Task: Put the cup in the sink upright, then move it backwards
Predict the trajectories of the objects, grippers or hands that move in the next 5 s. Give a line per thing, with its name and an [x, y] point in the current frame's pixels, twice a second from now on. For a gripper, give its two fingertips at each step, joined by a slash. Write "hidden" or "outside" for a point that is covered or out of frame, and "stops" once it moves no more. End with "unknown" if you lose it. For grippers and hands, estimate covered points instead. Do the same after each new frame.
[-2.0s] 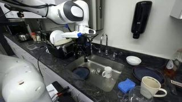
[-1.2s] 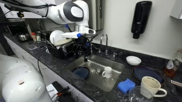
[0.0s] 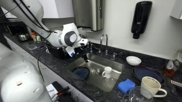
gripper: [87, 61]/[83, 57] [93, 68]/[88, 64] [93, 67]/[88, 63] [97, 66]/[92, 63] [100, 70]/[95, 66] [105, 72]/[100, 69] [104, 77]/[99, 73] [104, 75]/[102, 73] [104, 74]/[103, 73] [106, 74]/[104, 74] [104, 68]/[103, 68]

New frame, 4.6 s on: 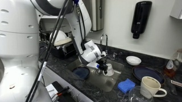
white printed mug: [109, 70] [108, 72] [106, 73] [105, 75] [106, 78] [106, 79] [107, 78] stops
gripper: [106, 73]/[105, 72] [104, 67]/[102, 68] [104, 70]/[103, 70] [104, 76]/[103, 77] [105, 79]/[104, 80] [106, 78]/[102, 82] [110, 71]/[105, 77] [113, 67]/[107, 73] [112, 66]/[105, 68] [108, 64]/[101, 62] [109, 64]/[100, 63]

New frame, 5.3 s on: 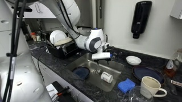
gripper: [108, 63]/[99, 64] [107, 63]/[99, 64] [107, 62]/[99, 65] [106, 60]/[100, 64] [115, 71]/[109, 75] [111, 64]/[105, 68] [109, 63]/[104, 67] [110, 65]/[105, 71] [110, 68]/[105, 74] [109, 71]/[104, 76] [109, 73]/[104, 77]

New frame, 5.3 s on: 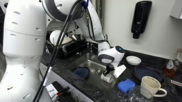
white printed mug: [107, 77] [108, 77] [111, 76] [110, 74] [106, 72] [107, 74] [108, 75] stops
gripper: [108, 73]/[105, 76] [110, 73]/[109, 74] [109, 72]/[108, 74] [109, 69]/[108, 70] [102, 68]/[102, 69] [103, 69]/[102, 71] [104, 72]/[104, 73] [104, 71]/[103, 73] [104, 71]/[102, 76] [104, 67]/[101, 71] [103, 61]/[99, 65]

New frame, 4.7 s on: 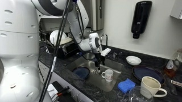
gripper: [103, 65]/[100, 69] [105, 60]/[100, 64] [108, 60]/[104, 64] [111, 61]/[108, 66] [113, 62]/[110, 68] [112, 63]/[109, 69] [114, 68]/[111, 72] [115, 70]/[114, 72] [117, 75]/[117, 75] [115, 79]/[115, 79] [109, 75]/[109, 75]

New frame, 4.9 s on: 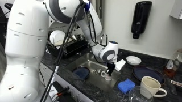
white printed mug: [107, 75] [107, 73] [107, 72] stops
gripper: [110, 76]/[110, 76] [106, 73]/[106, 74] [105, 71]/[105, 71] [105, 71]/[105, 71] [107, 70]/[107, 70] [111, 69]/[110, 69] [111, 70]/[111, 70] [110, 68]/[110, 68] [108, 68]/[108, 68] [109, 64]/[109, 64] [116, 66]/[116, 66]

